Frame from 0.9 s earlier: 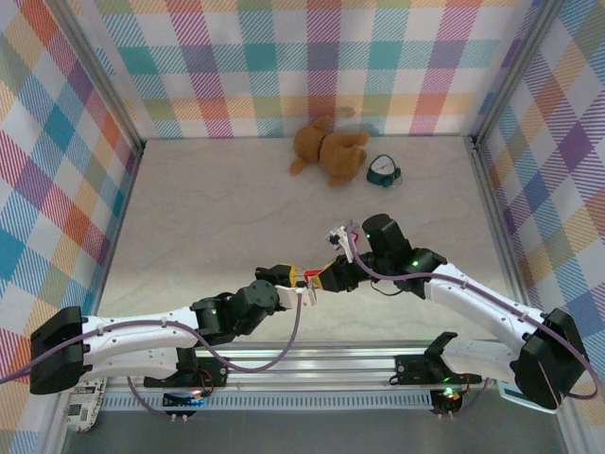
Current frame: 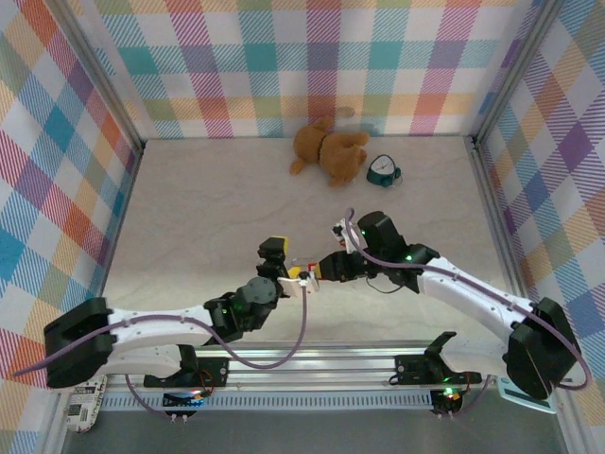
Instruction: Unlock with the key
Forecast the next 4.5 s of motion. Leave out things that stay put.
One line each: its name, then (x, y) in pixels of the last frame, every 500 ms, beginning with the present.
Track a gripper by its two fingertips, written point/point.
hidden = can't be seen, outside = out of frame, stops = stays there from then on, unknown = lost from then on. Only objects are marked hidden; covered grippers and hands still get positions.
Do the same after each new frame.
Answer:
red padlock with key: (310, 267) (292, 232) (290, 240) (292, 249) stops
robot's left gripper: (287, 239)/(297, 265) (235, 220)/(265, 239) (170, 225)/(216, 228) (182, 226)/(226, 231) (187, 225)/(231, 232) (203, 221)/(247, 234) (184, 241)/(222, 242) (189, 238)/(222, 237) (192, 221)/(224, 218) (192, 223)/(224, 221)
robot's right gripper: (317, 269)/(322, 269) (294, 231)/(299, 231) (290, 239)/(294, 240) (293, 251)/(297, 252) (301, 243)/(318, 245) (312, 214)/(341, 200) (362, 227)/(396, 210) (388, 234)/(421, 225) (399, 219)/(430, 218) (399, 216)/(429, 215)

